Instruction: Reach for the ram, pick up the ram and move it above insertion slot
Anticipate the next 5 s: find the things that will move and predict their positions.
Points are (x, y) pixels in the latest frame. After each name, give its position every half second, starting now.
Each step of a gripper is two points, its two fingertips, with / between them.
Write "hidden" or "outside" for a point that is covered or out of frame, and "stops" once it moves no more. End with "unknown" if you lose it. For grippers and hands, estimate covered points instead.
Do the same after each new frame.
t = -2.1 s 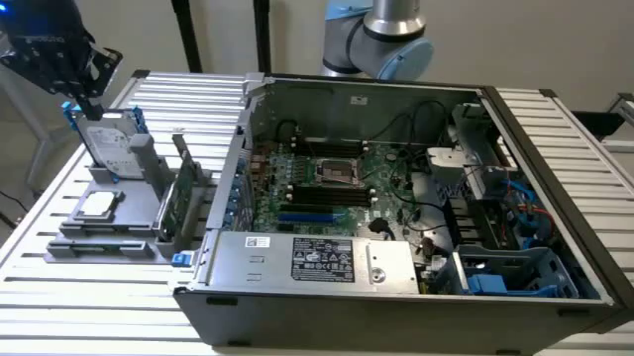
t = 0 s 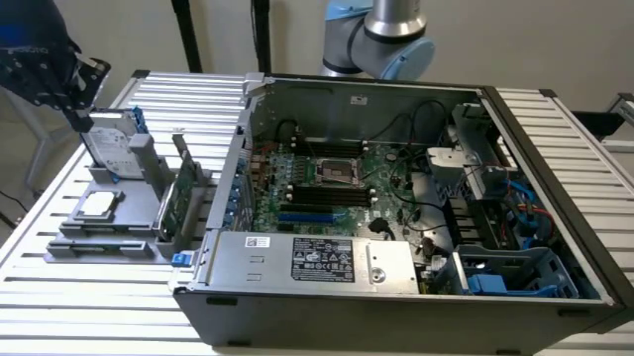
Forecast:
gripper: (93, 128)/(92, 128) (76, 139)/(76, 139) (65, 151)/(65, 151) (63, 154)/(63, 154) stops

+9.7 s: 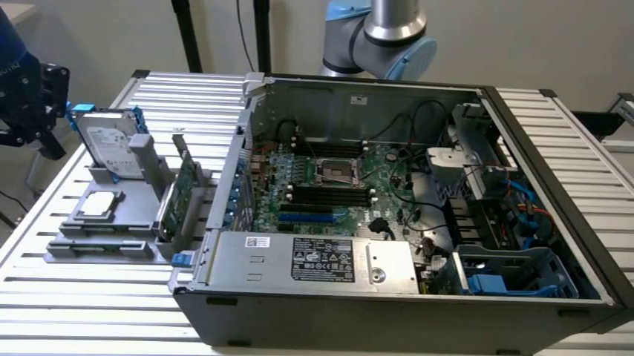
gripper: (64, 158)/(63, 158) (66, 159)/(66, 159) (67, 159)/(67, 160) (68, 160)/(68, 160) (69, 161)/(68, 161) (70, 161)/(67, 166) (74, 162)/(63, 179) (75, 171)/(64, 189) (76, 179)/(66, 197) (77, 186)/(67, 204) (78, 192)/(70, 210)

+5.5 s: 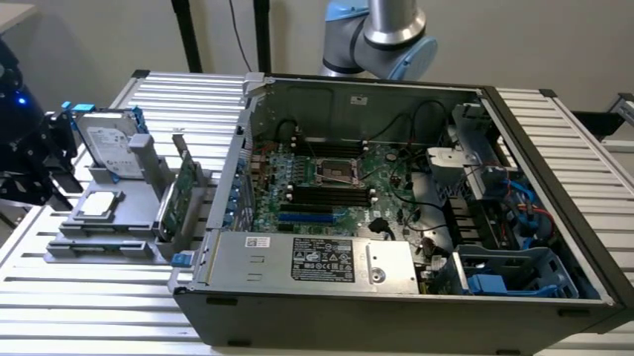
gripper: (80, 197)/(71, 215) (81, 201)/(73, 219) (83, 206)/(75, 224) (84, 211)/(77, 229) (86, 216)/(78, 234) (88, 221)/(80, 239) (89, 226)/(82, 244) (91, 231)/(84, 249) (94, 235)/(88, 252) (97, 238)/(91, 256) (100, 242)/(95, 259)

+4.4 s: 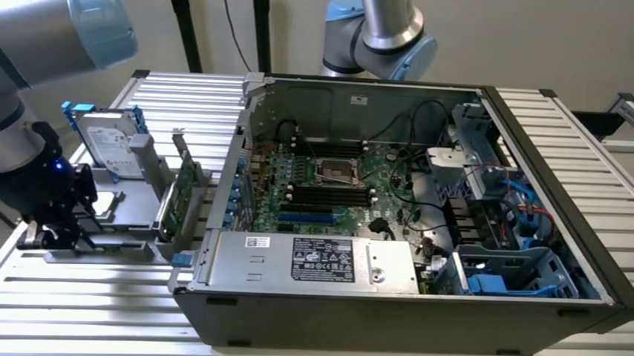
gripper: (97, 238)/(91, 255) (100, 241)/(94, 258) (102, 243)/(97, 261) (104, 244)/(99, 261) (105, 245)/(100, 261) (104, 252)/(103, 256) (105, 253)/(105, 254) (106, 253)/(105, 254) (106, 252)/(105, 254) (103, 250)/(103, 252) (99, 246)/(99, 248)

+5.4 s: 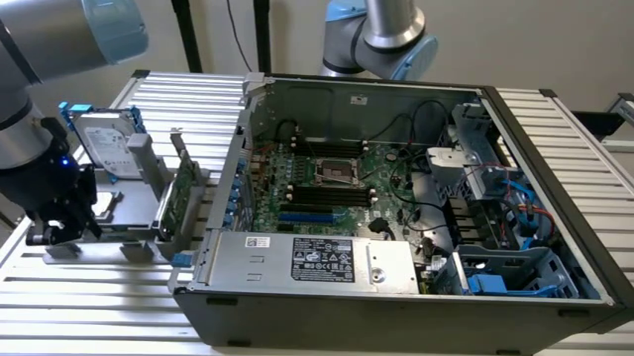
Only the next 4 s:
green RAM stick: (87, 236) (83, 228) (81, 220) (81, 210) (86, 199) (91, 188) (96, 176) (109, 166) (124, 157)
gripper: (95, 241)/(95, 242) (90, 232)/(90, 233) (89, 222)/(89, 223) (94, 211)/(94, 213) (103, 199)/(102, 201) (113, 188)/(112, 189) (124, 175)/(123, 177) (141, 165)/(141, 167) (161, 156)/(160, 158)

